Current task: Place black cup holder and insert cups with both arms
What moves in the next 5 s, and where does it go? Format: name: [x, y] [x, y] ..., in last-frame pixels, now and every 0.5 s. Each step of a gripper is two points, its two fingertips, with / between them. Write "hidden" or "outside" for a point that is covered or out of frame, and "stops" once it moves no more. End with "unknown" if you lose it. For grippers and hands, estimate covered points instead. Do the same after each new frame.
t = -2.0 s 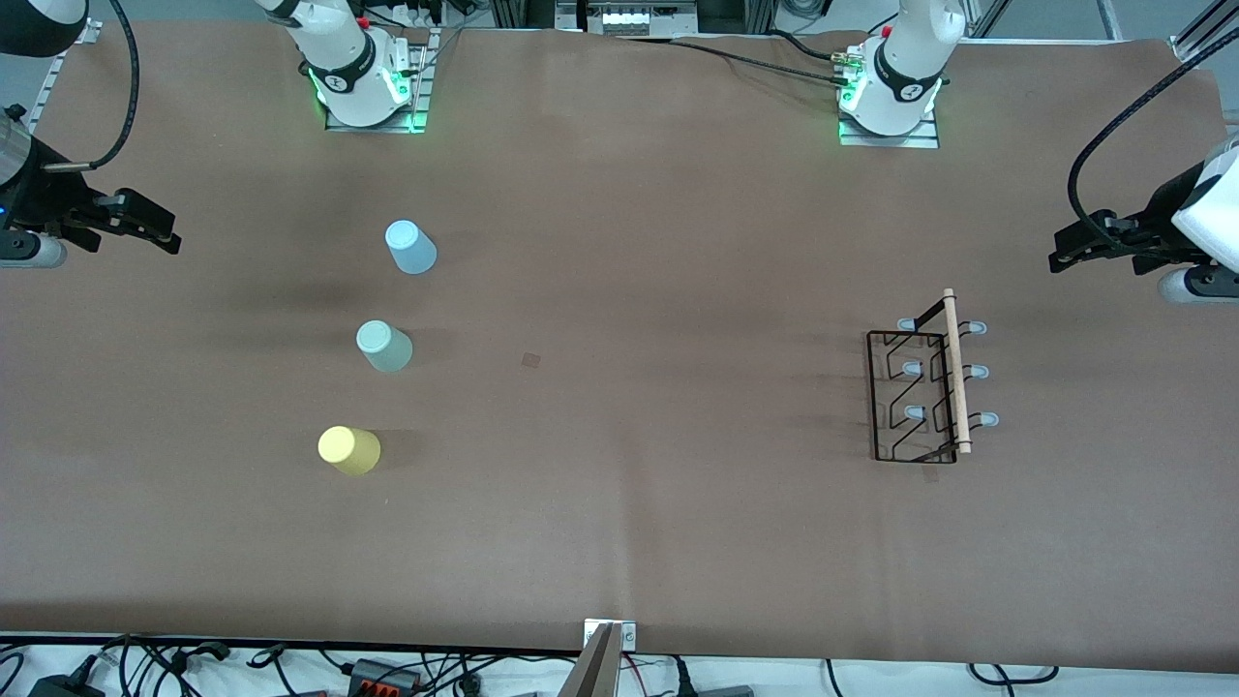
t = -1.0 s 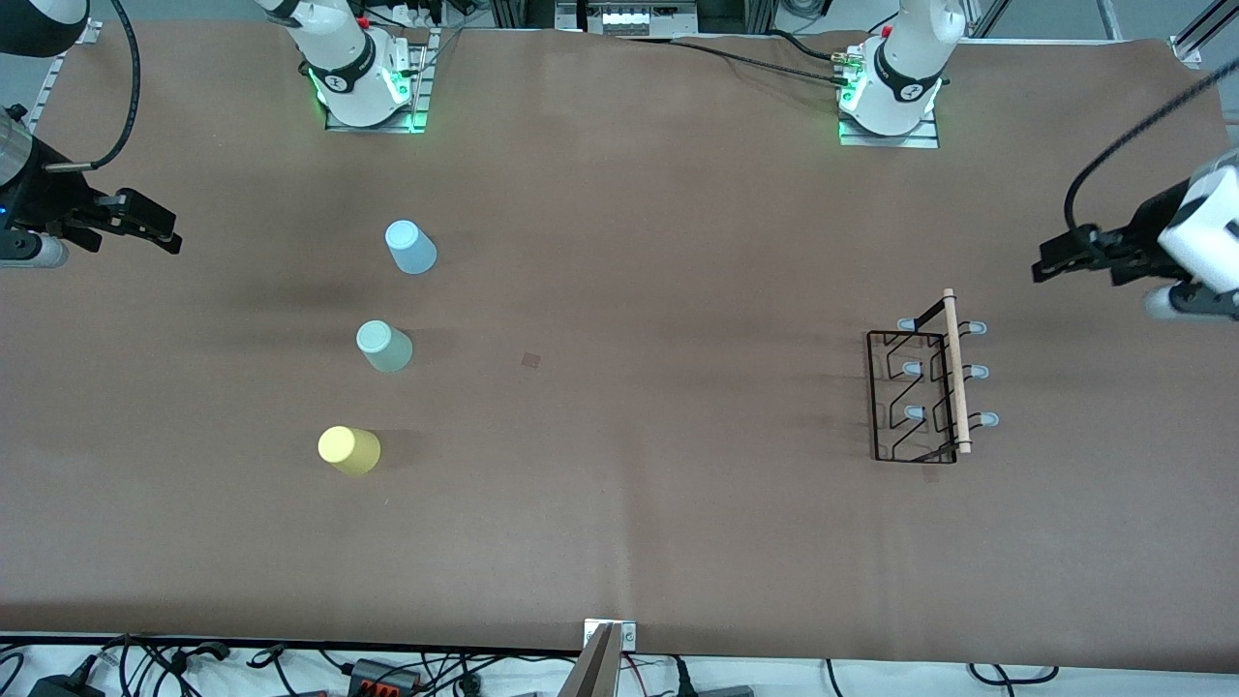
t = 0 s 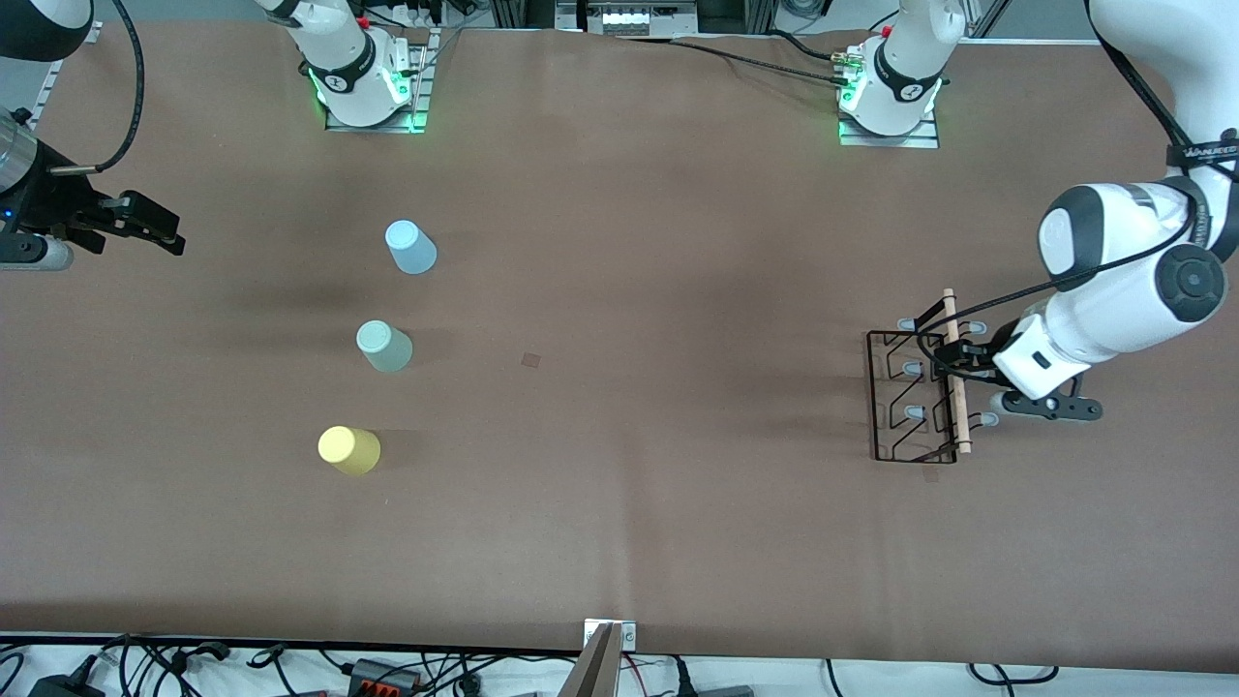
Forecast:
black wire cup holder with wooden handle: [927, 385] [927, 385] [856, 384] [759, 382] [662, 380] [620, 374] [583, 368] stops
robot's left gripper: [938, 371]/[995, 377] [927, 366]/[956, 369] [924, 368]/[933, 369] [812, 367]/[822, 367] [657, 353]/[667, 353] [577, 347]/[587, 347] [564, 347]/[577, 347] [572, 356]/[627, 355] [759, 386]/[828, 381] [1028, 343]/[1106, 330] [1056, 323]/[1134, 318]
robot's right gripper: [105, 248]/[178, 249] [106, 248]/[179, 250] [107, 249]/[180, 250] [109, 251]/[182, 252] [183, 295]/[248, 292] [305, 338]/[363, 335] [327, 343]/[381, 343] [345, 334]/[395, 342] [354, 333]/[403, 342] stops

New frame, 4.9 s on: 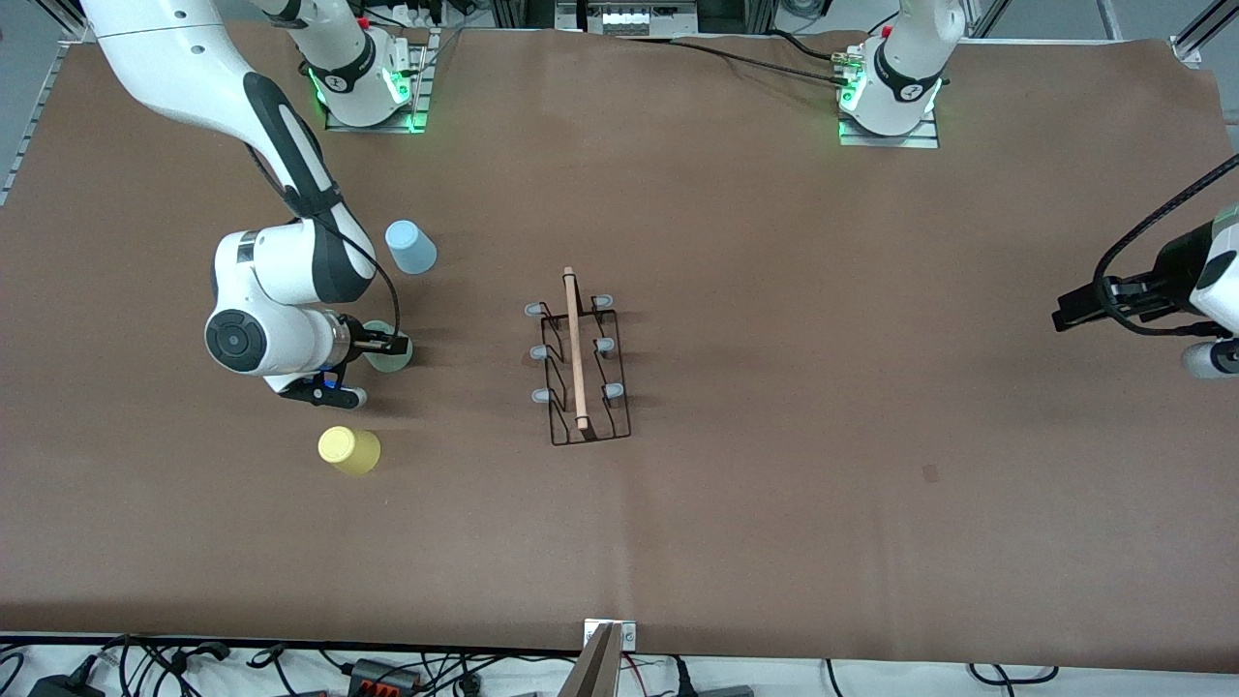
pale green cup: [383, 345] [380, 358] [443, 338] [494, 318] [522, 312] [535, 315] stops
robot's left gripper: [1059, 322]/[1137, 314] [1050, 302]/[1126, 299] [1042, 278]/[1117, 273] [1044, 278]/[1119, 273] stops
robot's right gripper: [353, 335]/[399, 343] [354, 347]/[389, 352] [414, 323]/[454, 321] [484, 294]/[525, 292] [500, 288]/[540, 285] [506, 291]/[545, 289] [493, 300]/[550, 305] [367, 384]/[423, 402] [307, 441]/[364, 444] stops

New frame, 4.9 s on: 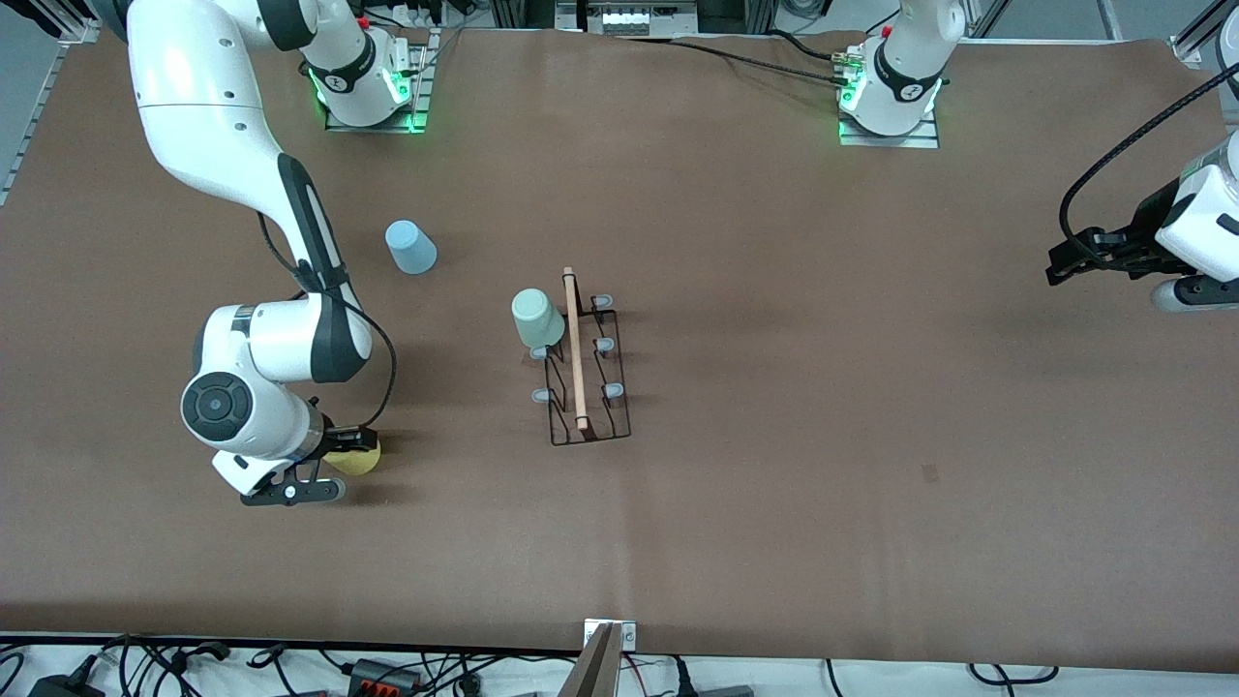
yellow cup: [348, 449] [401, 434] [455, 419] [506, 405] [521, 405] [536, 405] [548, 405] stops
robot's right gripper: [309, 449]/[363, 446] [321, 451]/[360, 448] [400, 433]/[442, 422] [476, 399]/[518, 392] [501, 392]/[543, 387] [514, 393]/[555, 388] [503, 399]/[561, 395] [393, 399]/[457, 401] [248, 390]/[317, 396] [100, 353]/[172, 357] [79, 322]/[154, 322]

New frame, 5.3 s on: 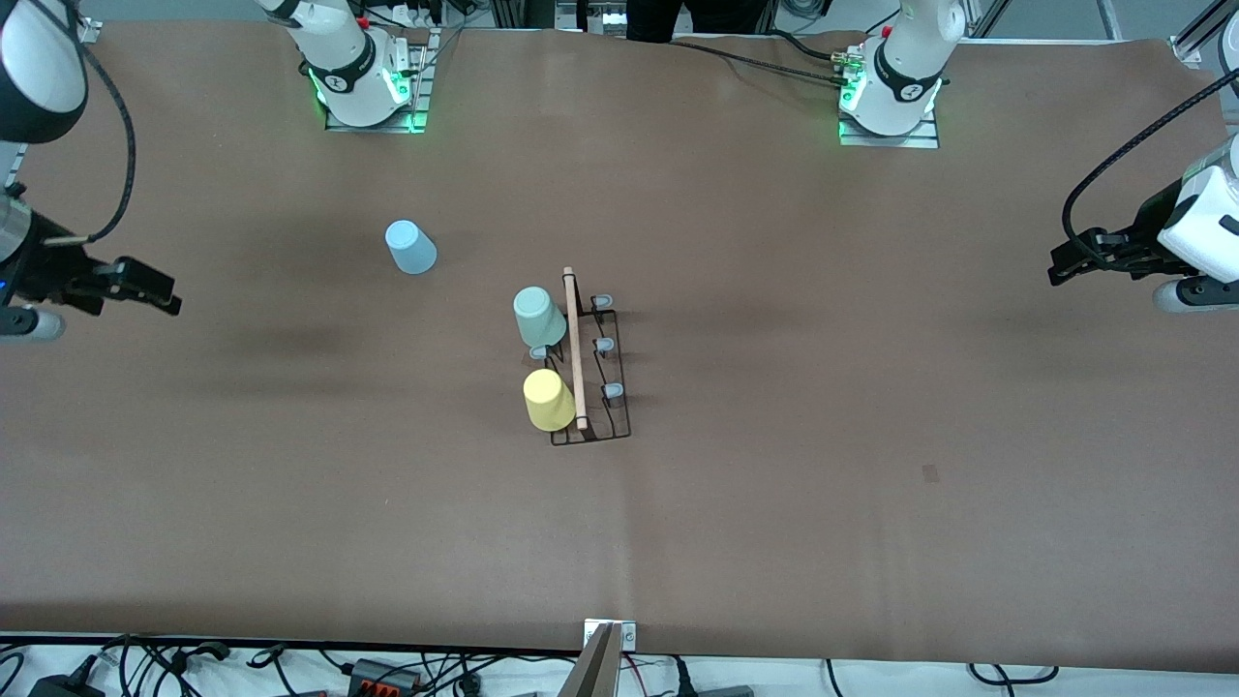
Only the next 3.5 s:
robot's right gripper: [104, 307]/[175, 307] [113, 288]/[185, 286] [105, 285]/[178, 283] [112, 283]/[184, 280] [100, 281]/[172, 280] [100, 265]/[173, 264] [100, 262]/[173, 261] [99, 251]/[173, 250]

